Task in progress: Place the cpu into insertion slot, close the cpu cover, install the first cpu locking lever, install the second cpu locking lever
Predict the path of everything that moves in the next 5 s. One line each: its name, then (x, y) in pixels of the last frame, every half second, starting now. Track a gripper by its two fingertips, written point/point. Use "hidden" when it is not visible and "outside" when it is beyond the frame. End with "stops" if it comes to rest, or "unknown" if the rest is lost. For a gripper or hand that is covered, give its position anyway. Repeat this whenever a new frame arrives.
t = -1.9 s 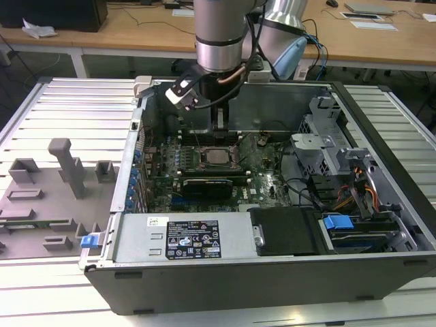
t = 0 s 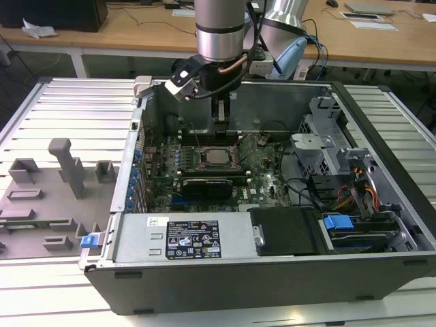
gripper: (221, 140)/(221, 140) (221, 139)/(221, 139) (222, 134)/(222, 134) (222, 134)/(222, 134) (227, 134)/(227, 134) (243, 135)/(243, 134) (259, 135)/(259, 135) (264, 136)/(264, 136) (264, 141)/(264, 140) (263, 144)/(263, 144) (264, 145)/(264, 145)

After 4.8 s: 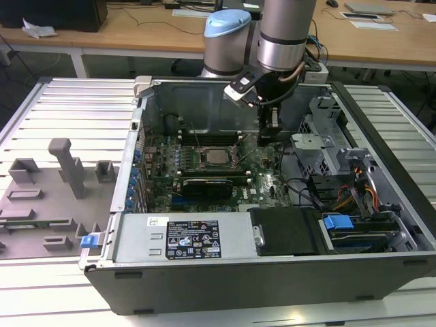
metal CPU socket cover: (246, 146) (246, 146) (245, 146) (244, 146) (238, 148) (232, 150) (226, 153) (220, 155) stops
gripper: (264, 145)/(264, 145) (263, 145)/(263, 144) (260, 144)/(260, 144) (259, 144)/(259, 144) (254, 142)/(254, 142) (248, 141)/(248, 141) (244, 141)/(244, 141) (241, 141)/(241, 141) (240, 141)/(240, 141) (233, 142)/(233, 142) (226, 144)/(226, 144)

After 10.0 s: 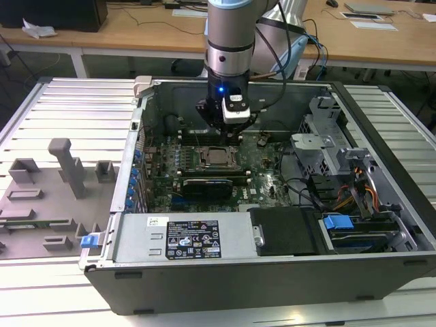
gripper: (225, 144)/(225, 144) (225, 144)/(225, 144) (225, 144)/(225, 144) (224, 144)/(224, 144) (221, 148)/(220, 148) (218, 152)/(218, 152) (213, 155)/(213, 155) (209, 157)/(209, 157) stops

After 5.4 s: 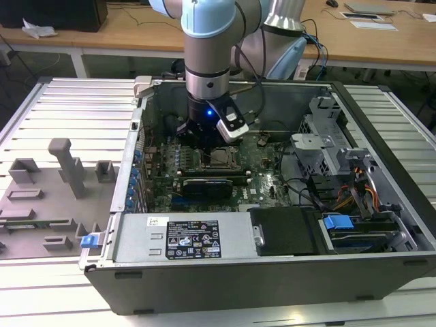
gripper: (208, 160)/(208, 160) (209, 158)/(208, 158) (215, 158)/(215, 158) (217, 156)/(217, 156) (218, 150)/(218, 150) (218, 146)/(218, 146) (218, 146)/(218, 146) (218, 146)/(218, 146) (218, 146)/(218, 146) (218, 146)/(218, 146) (214, 146)/(213, 146)

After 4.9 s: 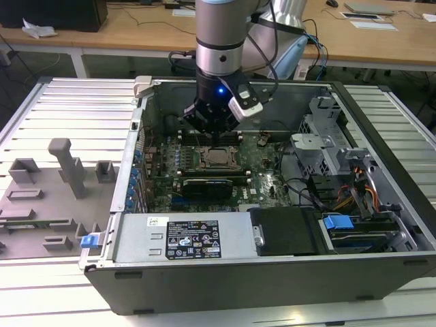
thin metal locking lever: (196, 136) (196, 136) (196, 136) (196, 136) (196, 136) (196, 136) (196, 136) (196, 136) (197, 136) (198, 135) (205, 137)
gripper: (215, 146)/(215, 146) (205, 146)/(204, 146) (197, 146)/(196, 146) (194, 145)/(194, 145) (194, 142)/(194, 142) (189, 141)/(189, 141) (189, 136)/(188, 136) (188, 131)/(188, 131) (187, 128)/(187, 128) (192, 128)/(192, 128) (200, 129)/(200, 129)

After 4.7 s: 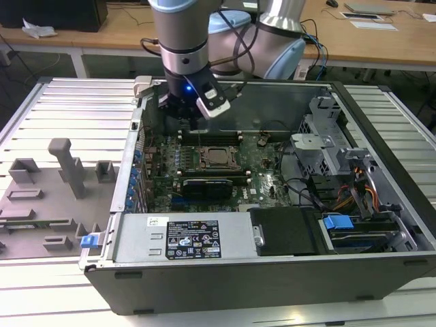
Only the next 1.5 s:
thin metal locking lever: (199, 135) (210, 139) (214, 140) (214, 140)
gripper: (196, 128)/(196, 128) (204, 129)/(203, 129) (212, 129)/(211, 129) (215, 129)/(215, 129)

